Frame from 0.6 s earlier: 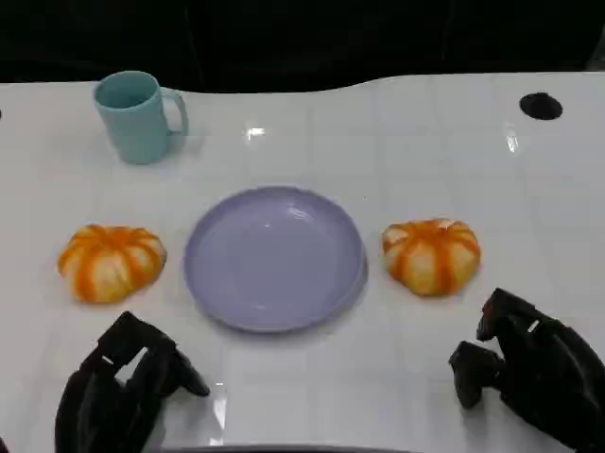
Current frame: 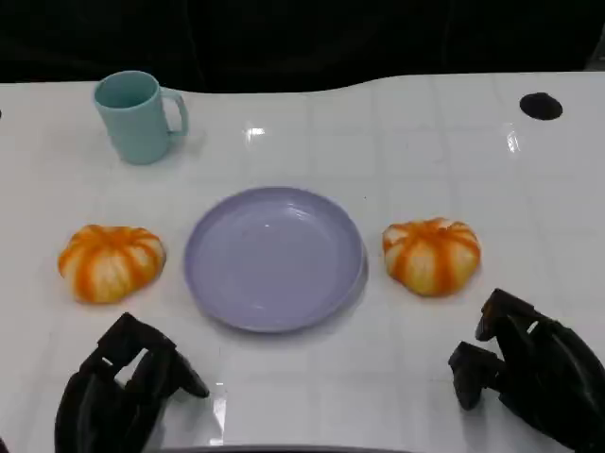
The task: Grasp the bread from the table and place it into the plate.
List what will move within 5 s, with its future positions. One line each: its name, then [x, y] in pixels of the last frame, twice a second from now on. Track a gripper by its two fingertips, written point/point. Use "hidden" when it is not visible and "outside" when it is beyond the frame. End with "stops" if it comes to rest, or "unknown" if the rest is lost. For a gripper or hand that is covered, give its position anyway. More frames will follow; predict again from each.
orange striped bread roll: [431, 257] [431, 257] [431, 257] [431, 257] [431, 257] [431, 257] [431, 257] [434, 259] [444, 265] [437, 243] [373, 198]
right gripper: [468, 407]/[481, 338] [466, 370]/[470, 306] [469, 339]/[458, 272] [487, 333]/[444, 236] [473, 322]/[424, 219] [464, 319]/[410, 223] [449, 319]/[399, 231] [442, 314]/[399, 242] [440, 304]/[411, 257] [428, 285]/[411, 241] [363, 243]/[348, 196]

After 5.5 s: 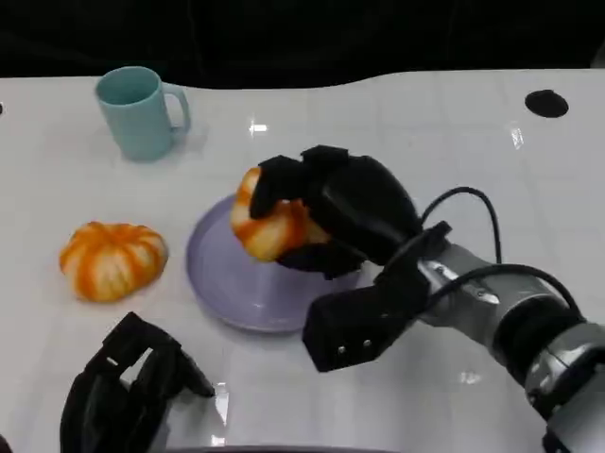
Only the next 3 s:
orange striped bread roll: [282, 214] [269, 238] [268, 263] [266, 270] stops
right gripper: [278, 260]/[256, 215] [267, 278]/[240, 235] [272, 282]/[234, 227] [259, 281]/[222, 212] [303, 285]/[267, 216] [347, 290]/[312, 220] [404, 342]/[407, 293]

